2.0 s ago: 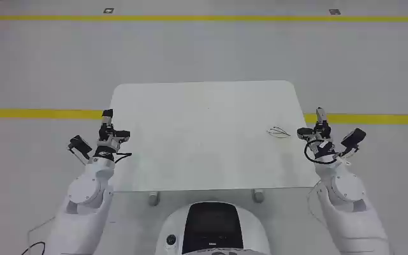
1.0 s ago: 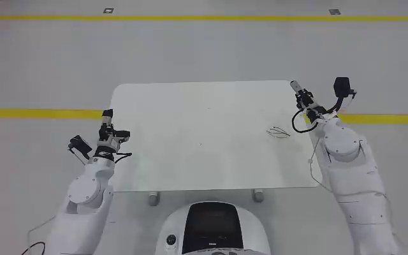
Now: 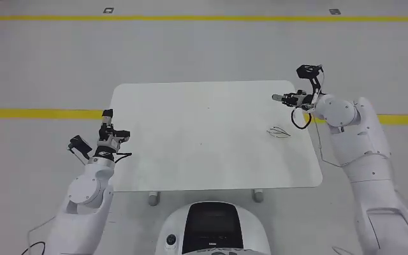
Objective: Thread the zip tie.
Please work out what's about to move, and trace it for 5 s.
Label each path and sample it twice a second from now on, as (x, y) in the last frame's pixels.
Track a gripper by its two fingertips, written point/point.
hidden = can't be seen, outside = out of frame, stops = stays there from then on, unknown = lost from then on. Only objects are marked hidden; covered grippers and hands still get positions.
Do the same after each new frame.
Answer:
robot's right gripper: (271, 97)/(297, 97) (258, 109)/(284, 95) (257, 114)/(282, 98) (257, 129)/(276, 105) (258, 129)/(276, 105) (269, 132)/(286, 106) (270, 134)/(287, 109) (268, 139)/(287, 117) (271, 136)/(293, 117) (275, 134)/(289, 121) (278, 133)/(279, 131)

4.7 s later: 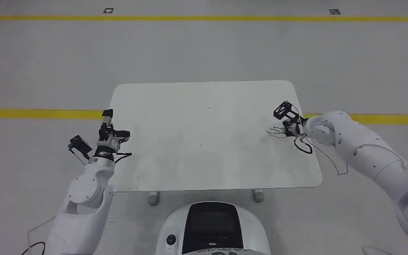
robot's right gripper: (280, 131)/(284, 126) (278, 134)/(279, 133) (272, 140)/(272, 139) (271, 138)/(276, 132) (271, 138)/(275, 134) (271, 138)/(273, 135) (268, 140)/(274, 134) (269, 141)/(276, 134) (269, 139)/(274, 134) (267, 142)/(274, 135) (269, 141)/(273, 137)

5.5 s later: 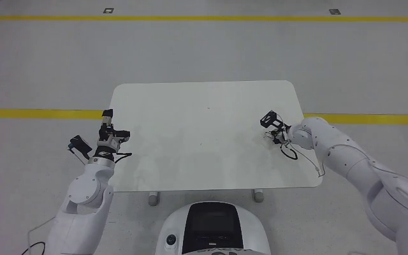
black zip tie: (275, 133) (275, 134) (275, 134) (275, 134) (275, 135) (275, 135) (275, 133) (276, 131) (276, 129) (265, 130) (256, 129)
robot's right gripper: (272, 138)/(272, 137) (269, 140)/(275, 135) (270, 139)/(272, 137) (271, 139)/(273, 137) (272, 138)/(273, 136) (273, 137)/(273, 136) (274, 133)/(274, 133) (277, 131)/(277, 131) (275, 131)/(276, 131) (268, 131)/(268, 131) (251, 130)/(251, 130)

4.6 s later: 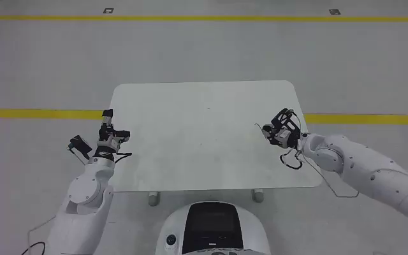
black zip tie: (262, 130) (254, 129) (248, 132) (257, 132) (262, 128) (254, 117) (252, 108) (251, 108) (242, 113) stops
robot's left gripper: (124, 132)/(109, 110) (124, 132)/(109, 110) (124, 132)/(109, 110) (124, 132)/(109, 110) (124, 132)/(109, 110) (124, 132)/(109, 110) (125, 130)/(110, 108) (149, 118)/(166, 116) (181, 113)/(209, 132) (196, 114)/(227, 137) (206, 116)/(232, 148)
robot's right gripper: (261, 131)/(261, 131) (250, 130)/(250, 130) (245, 132)/(245, 132) (254, 133)/(254, 133) (263, 132)/(263, 132) (252, 119)/(252, 120) (250, 111)/(250, 112) (250, 109)/(250, 109) (239, 114)/(239, 115) (237, 114)/(237, 114) (241, 113)/(241, 114)

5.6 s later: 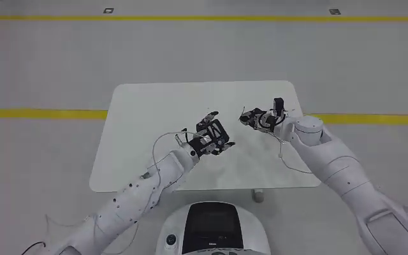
black zip tie: (242, 114) (235, 115) (231, 118) (228, 119) (228, 119) (228, 120) (226, 121) (226, 122) (226, 123) (226, 124) (225, 128)
robot's left gripper: (212, 110)/(233, 144) (219, 116)/(227, 151) (225, 117)/(228, 152) (223, 116)/(226, 151) (222, 114)/(225, 149) (225, 123)/(226, 140) (225, 125)/(226, 137) (224, 126)/(224, 133) (224, 128)/(224, 132) stops
robot's right gripper: (240, 114)/(240, 114) (234, 116)/(234, 116) (227, 119)/(227, 120) (226, 119)/(226, 119) (226, 119)/(226, 119) (226, 121)/(226, 121) (225, 122)/(225, 122) (224, 123)/(224, 123) (224, 124)/(225, 124) (225, 125)/(225, 125) (224, 114)/(230, 134)

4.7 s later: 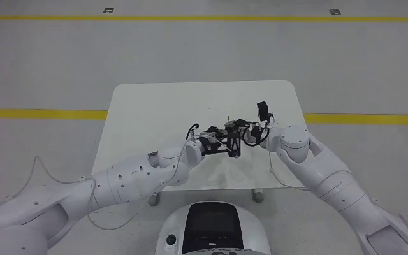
black zip tie: (227, 125) (224, 129) (222, 123) (207, 121) (207, 124) (207, 116) (213, 112) (214, 120) (211, 121) (209, 125) (207, 129)
robot's left gripper: (226, 131)/(226, 132) (223, 131)/(224, 131) (222, 124)/(222, 125) (208, 124)/(208, 124) (207, 125)/(207, 125) (206, 115)/(206, 115) (214, 114)/(214, 114) (213, 119)/(214, 119) (208, 122)/(209, 122) (215, 125)/(215, 125) (201, 127)/(201, 127)
robot's right gripper: (224, 124)/(225, 126) (229, 110)/(236, 135) (230, 109)/(237, 135) (230, 109)/(237, 135) (230, 109)/(237, 135) (230, 109)/(237, 135) (230, 109)/(237, 135) (230, 109)/(237, 135) (243, 119)/(245, 139) (247, 126)/(245, 144) (247, 126)/(245, 144)

